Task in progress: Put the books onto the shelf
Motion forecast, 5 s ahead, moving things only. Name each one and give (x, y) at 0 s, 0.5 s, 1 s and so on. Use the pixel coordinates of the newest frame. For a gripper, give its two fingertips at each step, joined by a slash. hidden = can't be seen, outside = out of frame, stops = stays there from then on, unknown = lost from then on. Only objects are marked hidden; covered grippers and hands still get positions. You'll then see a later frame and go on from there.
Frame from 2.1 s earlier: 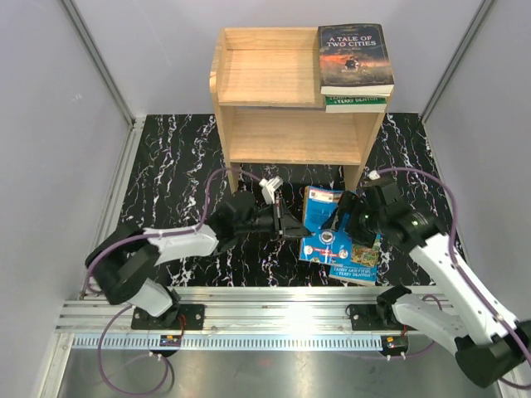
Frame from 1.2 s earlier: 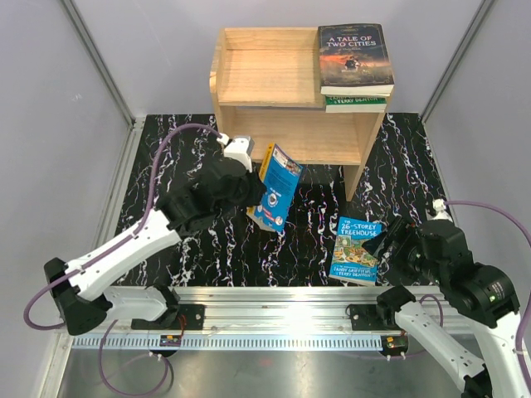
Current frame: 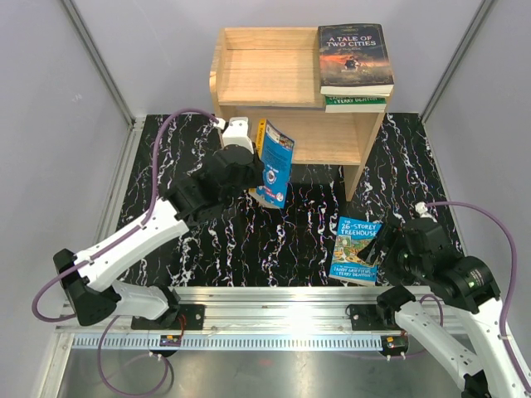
blue book with yellow spine: (272, 163) (287, 166) (292, 165) (295, 164) (294, 162) (294, 165) (293, 170) (279, 191) (260, 190) (249, 149) (248, 140)
robot's left gripper: (257, 164)/(261, 164) (268, 166)/(272, 166) (281, 166)/(286, 166) (285, 163)/(290, 163) (284, 159)/(288, 159) (288, 167)/(297, 169) (286, 175)/(299, 178) (277, 195)/(280, 196) (246, 195)/(250, 196) (243, 166)/(247, 167) (243, 156)/(247, 157)
robot's right gripper: (360, 254)/(384, 266) (360, 256)/(384, 268) (330, 234)/(351, 245) (296, 202)/(308, 218) (289, 190)/(294, 207) (283, 182)/(288, 198) (286, 185)/(291, 201) (288, 184)/(293, 199) (299, 189)/(306, 202) (308, 207)/(318, 219) (312, 217)/(324, 228)

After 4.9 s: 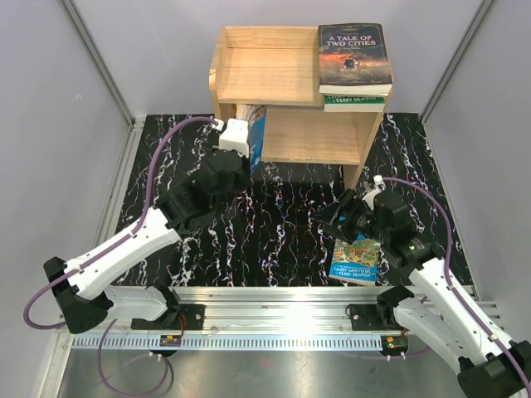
blue book with yellow spine: (250, 141) (238, 133) (232, 133) (238, 130) (245, 121) stops
robot's left gripper: (243, 156)/(247, 157) (238, 147)/(242, 148) (222, 140)/(226, 140) (228, 136)/(232, 136) (240, 124)/(244, 124) (243, 117)/(247, 117) (233, 115)/(237, 114) (222, 123)/(250, 121) (199, 126)/(230, 120) (205, 145)/(236, 143) (290, 215)/(313, 223)
robot's right gripper: (312, 215)/(323, 226) (311, 224)/(324, 235) (309, 233)/(324, 244) (309, 242)/(324, 253) (310, 248)/(325, 258) (310, 252)/(326, 263) (309, 252)/(325, 262) (308, 251)/(323, 262) (307, 248)/(322, 258) (310, 236)/(326, 246) (350, 232)/(367, 249)

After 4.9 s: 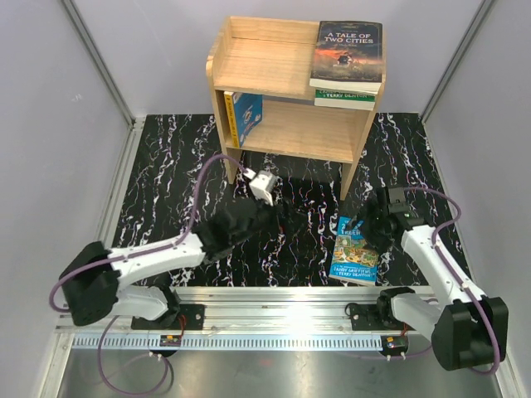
blue 26-Storey Treehouse book: (356, 250) (356, 250) (345, 246) (329, 235) (326, 233) (323, 242) (322, 243) (320, 244) (317, 246) (316, 235) (314, 232)
robot's left gripper: (283, 207)/(306, 216) (323, 240)/(341, 241) (332, 241)/(350, 241) (331, 243)/(347, 244) (278, 209)/(300, 212) (277, 219)/(299, 223) (295, 217)/(315, 222) (305, 231)/(323, 235) (299, 237)/(318, 240) (290, 219)/(305, 226) (291, 225)/(304, 233)
robot's right gripper: (347, 229)/(364, 246) (374, 228)/(389, 249) (362, 232)/(370, 248) (349, 235)/(349, 235) (344, 219)/(344, 219) (338, 233)/(353, 251) (333, 246)/(350, 267) (317, 243)/(331, 262) (320, 256)/(322, 259) (327, 240)/(329, 243) (320, 243)/(321, 244)

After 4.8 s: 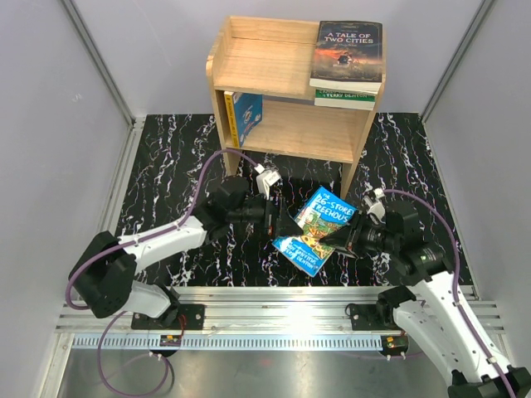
blue book with yellow spine: (244, 118) (244, 118) (244, 118) (244, 118) (244, 118) (243, 116) (242, 112) (240, 109) (239, 104) (238, 99) (236, 96)
blue 26-Storey Treehouse book: (315, 231) (311, 234) (299, 233) (275, 204) (256, 158) (248, 134) (249, 129) (250, 123) (250, 116) (249, 111) (247, 107)
dark A Tale of Two Cities book: (348, 56) (348, 56) (348, 56) (348, 56) (348, 56) (347, 56) (345, 55) (343, 54) (341, 53) stops
green paperback book: (346, 76) (346, 76) (346, 76) (346, 76) (346, 76) (345, 76) (343, 75) (342, 74) (339, 72) (337, 71) (336, 70)
robot's left gripper: (289, 224)/(303, 232) (307, 232)/(312, 236) (310, 238)/(313, 241) (266, 205)/(270, 208) (245, 152)/(251, 154) (244, 138)/(250, 139) (249, 130)/(255, 131) (247, 122)/(253, 123) (244, 115)/(249, 116) (245, 105)/(251, 106) (248, 100)/(253, 100)
robot's right gripper: (322, 242)/(324, 244) (318, 245)/(319, 247) (320, 249)/(323, 253) (330, 238)/(344, 245) (333, 249)/(349, 258) (331, 247)/(349, 258) (328, 246)/(347, 257) (328, 251)/(347, 263) stops

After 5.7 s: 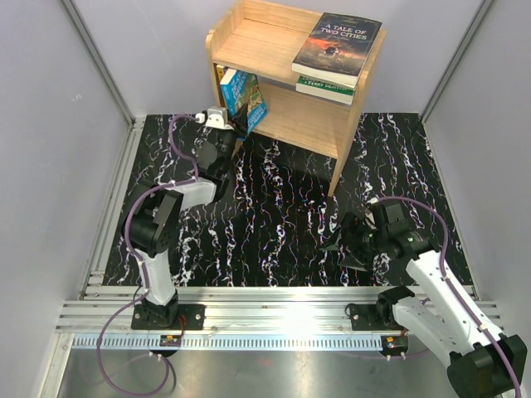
blue 26-Storey Treehouse book: (244, 102) (244, 101) (251, 97) (248, 99) (250, 100) (247, 100) (252, 98) (256, 96) stops
robot's left gripper: (240, 103)/(245, 104) (239, 102)/(244, 103) (246, 91)/(251, 91) (244, 94)/(249, 95) (234, 94)/(250, 96) (240, 96)/(245, 97) (244, 92)/(249, 93) (237, 87)/(257, 89) (227, 92)/(253, 95) (204, 115)/(232, 114) (167, 173)/(198, 166)
robot's right gripper: (322, 248)/(341, 262) (321, 248)/(340, 262) (320, 249)/(340, 262) (319, 247)/(338, 259) (317, 243)/(336, 255) (317, 243)/(335, 255) (317, 244)/(336, 255) (317, 245)/(336, 256) (317, 245)/(336, 256) (317, 243)/(335, 254) (333, 204)/(351, 210)

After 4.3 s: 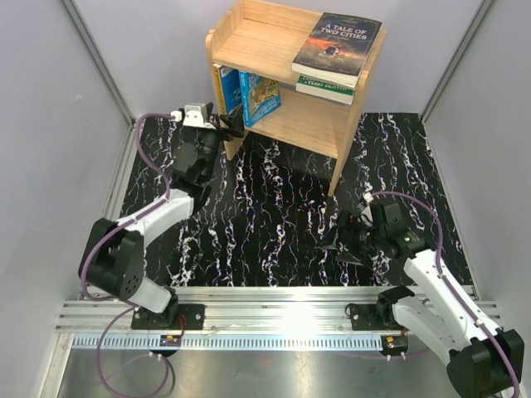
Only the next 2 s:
robot's left gripper: (212, 103)/(240, 105) (185, 156)/(214, 151) (148, 206)/(179, 198) (142, 222)/(170, 211) (146, 202)/(174, 194)
robot's right gripper: (318, 245)/(336, 257) (321, 213)/(338, 222) (359, 219)/(380, 223) (377, 240)/(400, 249) (362, 221)/(385, 232)

